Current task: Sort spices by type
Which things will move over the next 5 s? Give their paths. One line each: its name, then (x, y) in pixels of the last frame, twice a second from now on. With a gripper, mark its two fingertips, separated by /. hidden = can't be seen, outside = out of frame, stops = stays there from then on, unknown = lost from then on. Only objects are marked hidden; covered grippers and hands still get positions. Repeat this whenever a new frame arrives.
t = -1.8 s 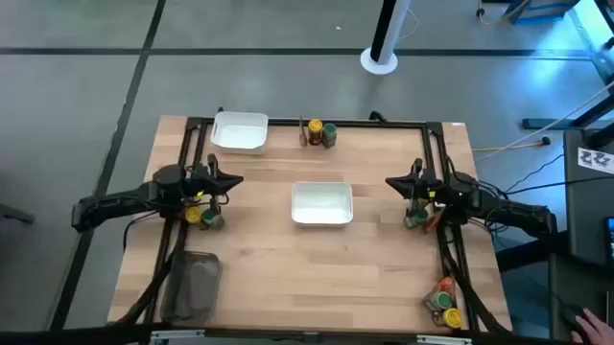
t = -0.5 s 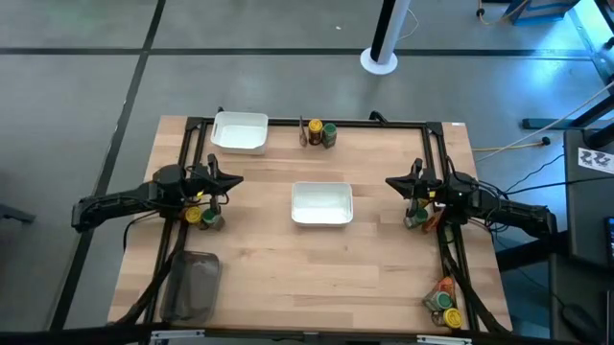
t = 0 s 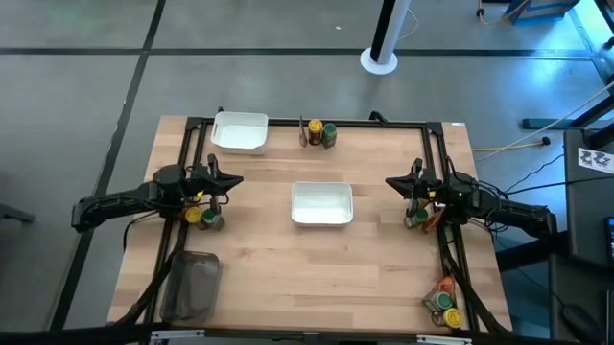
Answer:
robot's left gripper: (243, 180)/(243, 180) (243, 180)/(243, 180) (243, 180)/(243, 180) (241, 175)/(240, 176) (241, 173)/(241, 173) (256, 169)/(256, 169) (255, 175)/(255, 176) (248, 190)/(248, 190) (234, 200)/(235, 201) (222, 192)/(231, 207) (214, 198)/(221, 215)
robot's right gripper: (385, 181)/(386, 181) (385, 181)/(386, 180) (385, 181)/(386, 181) (385, 181)/(386, 181) (388, 175)/(388, 175) (394, 169)/(394, 169) (394, 171)/(394, 170) (392, 166)/(393, 165) (384, 160)/(385, 160) stops

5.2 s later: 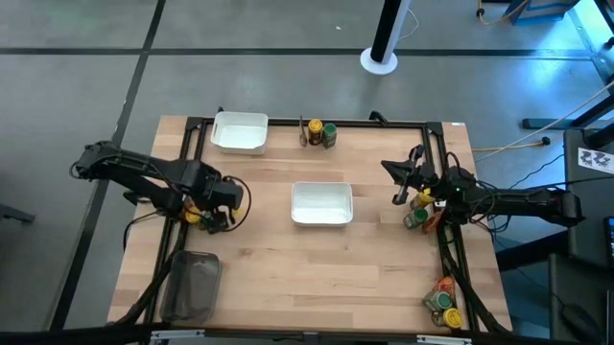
robot's left gripper: (212, 202)/(219, 219) (209, 206)/(214, 224) (209, 209)/(213, 226) (211, 212)/(215, 228) (212, 215)/(215, 226) (216, 214)/(220, 224) (213, 212)/(223, 222) (215, 213)/(227, 220) (218, 212)/(227, 219) (226, 202)/(234, 209) (233, 164)/(243, 170)

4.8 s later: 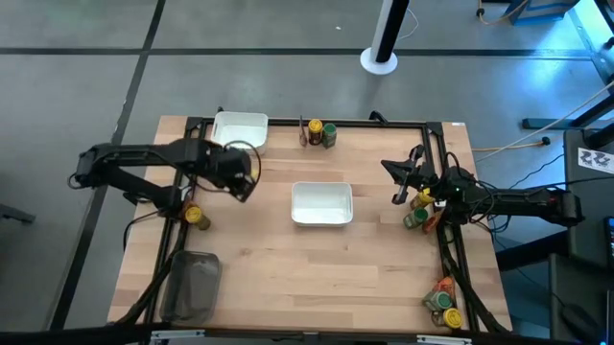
robot's left gripper: (233, 179)/(241, 186) (230, 140)/(240, 145) (222, 123)/(233, 127) (221, 117)/(231, 120) (219, 120)/(230, 123) (222, 122)/(233, 125) (223, 121)/(234, 124) (222, 121)/(234, 124) (219, 120)/(234, 124) (223, 106)/(237, 112) (248, 102)/(261, 111)

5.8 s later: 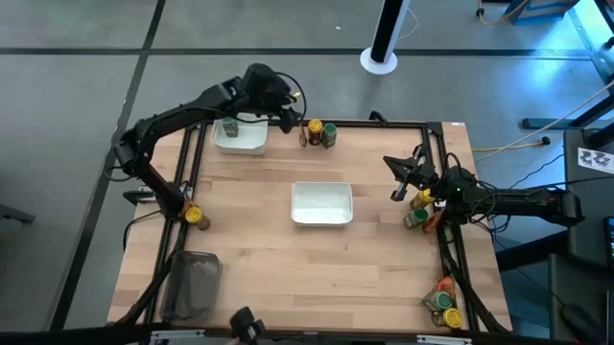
robot's left gripper: (292, 103)/(301, 115) (301, 103)/(310, 115) (317, 103)/(326, 116) (331, 104)/(339, 117) (334, 111)/(341, 124) (333, 119)/(340, 131) (330, 123)/(338, 135) (327, 127)/(334, 139) (327, 128)/(335, 140) (329, 131)/(333, 139) (328, 126)/(333, 135)

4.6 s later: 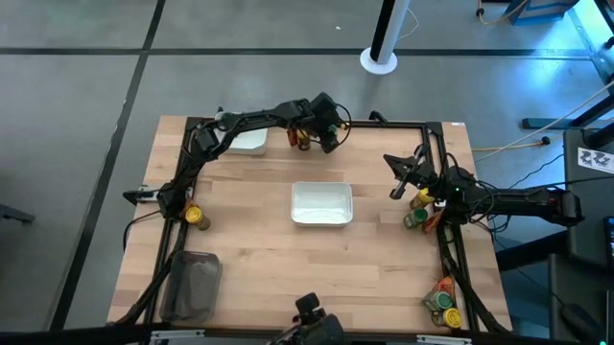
green-lidded spice jar: (328, 135) hidden hidden hidden hidden hidden (247, 118) (245, 124) (245, 127) (245, 127) hidden
robot's left gripper: (329, 131)/(333, 139) (327, 124)/(332, 132) (310, 104)/(316, 113) (276, 91)/(284, 99) (251, 87)/(261, 95) (247, 98)/(256, 105) (246, 110)/(256, 115) (245, 116)/(254, 121) (240, 123)/(250, 127) (240, 120)/(252, 126) (240, 104)/(254, 110)

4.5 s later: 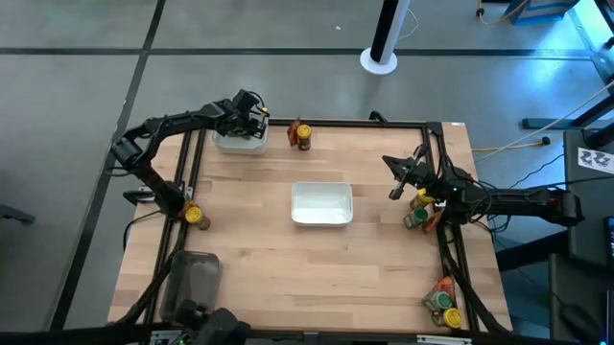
robot's left gripper: (240, 120)/(252, 126) (240, 104)/(254, 110) (258, 112)/(270, 123) (284, 135)/(291, 150) (284, 143)/(291, 158) (283, 145)/(290, 160) stops
robot's right gripper: (383, 157)/(383, 157) (383, 157)/(383, 156) (383, 157)/(383, 156) (376, 158)/(376, 157) (373, 153)/(373, 153) (382, 146)/(382, 145) (407, 159)/(407, 159) (419, 176)/(420, 175) (419, 193)/(433, 182) (419, 202)/(437, 189) (414, 202)/(433, 190)

